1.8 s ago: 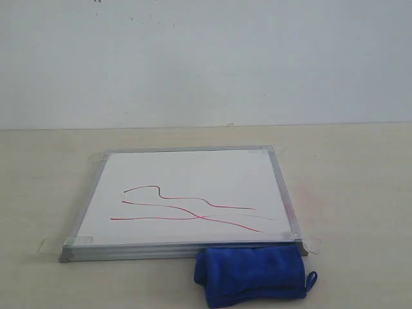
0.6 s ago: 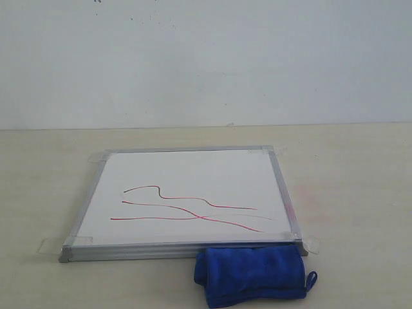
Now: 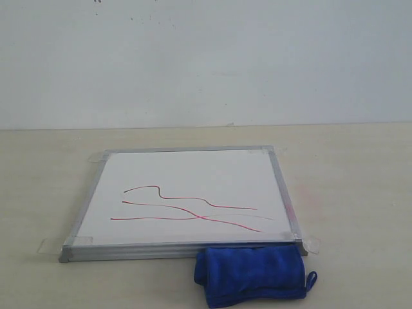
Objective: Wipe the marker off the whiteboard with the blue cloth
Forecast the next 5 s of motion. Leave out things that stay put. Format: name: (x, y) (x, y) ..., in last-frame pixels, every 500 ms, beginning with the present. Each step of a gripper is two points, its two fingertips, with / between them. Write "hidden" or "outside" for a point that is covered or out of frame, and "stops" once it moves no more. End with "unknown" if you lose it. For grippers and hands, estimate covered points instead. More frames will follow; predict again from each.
robot's right gripper: outside outside outside (374, 169)/(374, 169) (272, 224)/(272, 222) (259, 270)/(255, 236) (250, 276)/(248, 241) (250, 275)/(246, 240) (248, 291)/(243, 257) (242, 285)/(237, 251) (243, 287)/(239, 254)

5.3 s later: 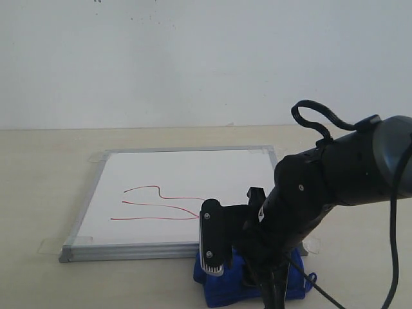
blue cloth: (251, 274) (250, 272) (245, 260) (224, 203) (203, 145) (141, 179) (110, 207) (124, 217) (127, 217) (114, 216) (113, 211)
robot's right gripper: (243, 288)/(239, 254) (244, 294)/(240, 260) (239, 272)/(238, 262) (220, 195)/(222, 186) (194, 135)/(202, 134) (121, 181)/(130, 180) (98, 188)/(106, 188) (104, 212)/(112, 211) (152, 197)/(159, 194) (96, 211)/(104, 210) (94, 212)/(101, 210)

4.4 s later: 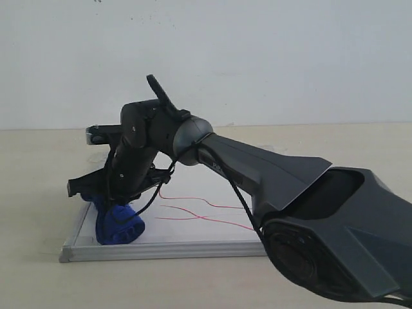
blue cloth: (114, 217) (114, 212) (113, 206) (113, 201) (120, 195) (128, 189) (162, 189) (141, 199) (166, 195) (196, 193) (180, 210)
robot's right gripper: (105, 209)/(112, 208) (85, 214)/(93, 212) (162, 188)/(168, 185) (100, 195)/(107, 193) (117, 189)/(124, 187) (111, 185)/(118, 182) (170, 182)/(175, 178) (119, 205)/(125, 201) (163, 190)/(169, 186) (200, 183)/(205, 179) (150, 220)/(156, 216)

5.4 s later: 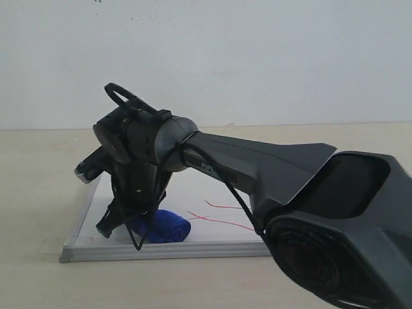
blue cloth: (156, 225) (225, 198) (196, 223) (223, 212) (245, 206) (233, 219) (284, 211) (301, 220) (252, 219) (203, 218) (196, 208)
robot's right gripper: (148, 219)/(153, 214) (222, 195)/(228, 191) (175, 230)/(180, 224) (215, 207)/(220, 203) (239, 205)/(245, 202) (219, 220)/(223, 214) (283, 215)/(288, 211) (290, 221)/(293, 216) (259, 239)/(260, 232) (200, 226)/(202, 219) (183, 207)/(186, 200)

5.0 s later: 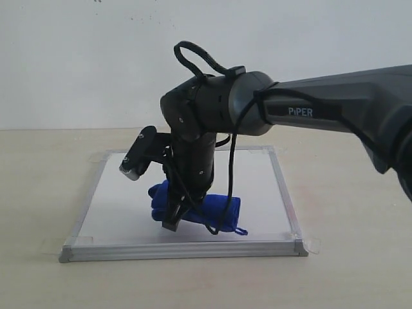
blue cloth: (196, 208) (204, 206) (212, 203) (205, 204) (256, 204) (222, 207) (248, 189) (272, 185) (290, 186) (308, 187) (305, 191)
robot's right gripper: (183, 207)/(186, 200) (234, 195)/(235, 188) (219, 194)/(224, 190) (151, 184)/(158, 182) (272, 189)/(277, 185) (194, 199)/(200, 198) (221, 181)/(227, 179) (318, 159)/(325, 156) (304, 157)/(311, 156) (297, 176)/(303, 175) (295, 181)/(302, 180)

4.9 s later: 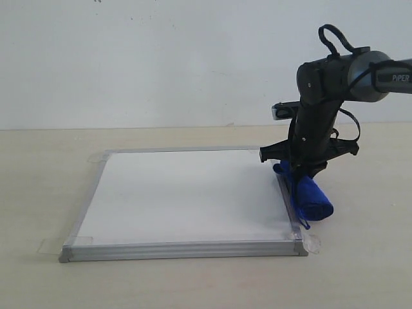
robot's right gripper: (295, 180)/(301, 179) (296, 182)/(303, 182) (288, 184)/(314, 181) (296, 172)/(321, 169) (311, 195)/(311, 195) (298, 160)/(298, 160) (293, 189)/(293, 189) (297, 154)/(298, 154) (299, 191)/(299, 191) (299, 131)/(299, 131) (333, 143)/(334, 143)

